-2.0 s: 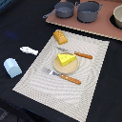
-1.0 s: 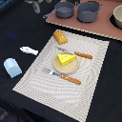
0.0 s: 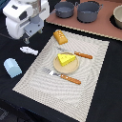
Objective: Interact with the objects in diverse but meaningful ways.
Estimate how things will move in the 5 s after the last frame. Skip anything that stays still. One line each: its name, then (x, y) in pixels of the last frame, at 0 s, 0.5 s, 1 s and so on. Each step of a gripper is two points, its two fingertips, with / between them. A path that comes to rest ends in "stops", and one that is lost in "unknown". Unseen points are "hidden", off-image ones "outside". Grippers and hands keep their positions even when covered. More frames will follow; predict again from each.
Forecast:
white toy fish: (29, 51) (29, 51) (29, 51) (29, 51) (29, 51) (29, 51) (30, 50) (31, 46) (32, 41) (36, 47) (40, 58)
gripper: (27, 39)/(39, 30) (27, 46)/(38, 37) (28, 51)/(37, 42) (27, 54)/(36, 44) (27, 56)/(36, 46) (29, 54)/(35, 48) (32, 52)/(34, 50) (32, 48)/(35, 45) (32, 43)/(36, 41) (36, 48)/(40, 46) (40, 60)/(44, 58)

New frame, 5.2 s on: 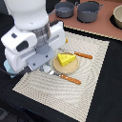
white toy fish: (41, 63) (44, 76) (47, 81) (49, 82) stops
gripper: (42, 66)/(45, 64) (45, 78)/(49, 76) (47, 83)/(51, 80) (47, 85)/(55, 79) (47, 84)/(64, 71) (41, 74)/(59, 62) (30, 65)/(48, 54) (19, 59)/(37, 50) (9, 58)/(28, 48) (14, 59)/(23, 44) (8, 61)/(16, 45)

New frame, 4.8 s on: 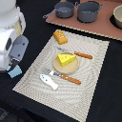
light blue toy carton: (13, 68) (13, 68) (13, 68) (13, 68) (13, 68) (12, 67) (11, 67) (17, 63) (31, 55) (45, 46) (48, 46)
gripper: (12, 61)/(19, 45) (6, 62)/(13, 45) (11, 63)/(11, 46) (13, 66)/(11, 50) (12, 69)/(10, 53) (12, 69)/(9, 55) (12, 67)/(10, 58) (17, 66)/(16, 56) (31, 51)/(29, 43) (46, 44)/(44, 36) (49, 47)/(46, 39)

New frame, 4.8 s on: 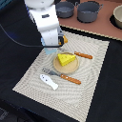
light blue toy carton: (49, 45) (47, 48) (48, 50) (48, 51) stops
gripper: (49, 45)/(46, 37) (48, 49)/(45, 41) (47, 50)/(45, 43) (51, 51)/(46, 39) (55, 39)/(52, 26) (59, 30)/(61, 17) (57, 28)/(66, 19) (56, 29)/(68, 22) (56, 31)/(70, 27) (55, 36)/(69, 31) (55, 38)/(68, 35)

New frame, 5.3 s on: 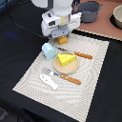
orange toy bread loaf: (60, 37) (62, 36) (62, 31) (54, 23) (42, 22) (30, 31) (19, 41) (15, 51) (12, 61) (14, 66) (16, 69)
gripper: (55, 38)/(68, 35) (58, 37)/(66, 35) (58, 31)/(66, 30) (49, 18)/(59, 17) (37, 21)/(48, 20) (23, 30)/(35, 30) (11, 41)/(23, 37) (8, 56)/(17, 49) (5, 67)/(12, 59) (10, 69)/(16, 61) (13, 72)/(19, 64)

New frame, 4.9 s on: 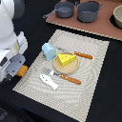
gripper: (12, 71)/(18, 63) (12, 72)/(20, 62) (13, 67)/(24, 53) (27, 61)/(36, 47) (42, 61)/(48, 46) (55, 61)/(58, 47) (66, 62)/(68, 48) (72, 56)/(71, 43) (69, 59)/(68, 46) (68, 60)/(67, 47) (66, 63)/(65, 49)

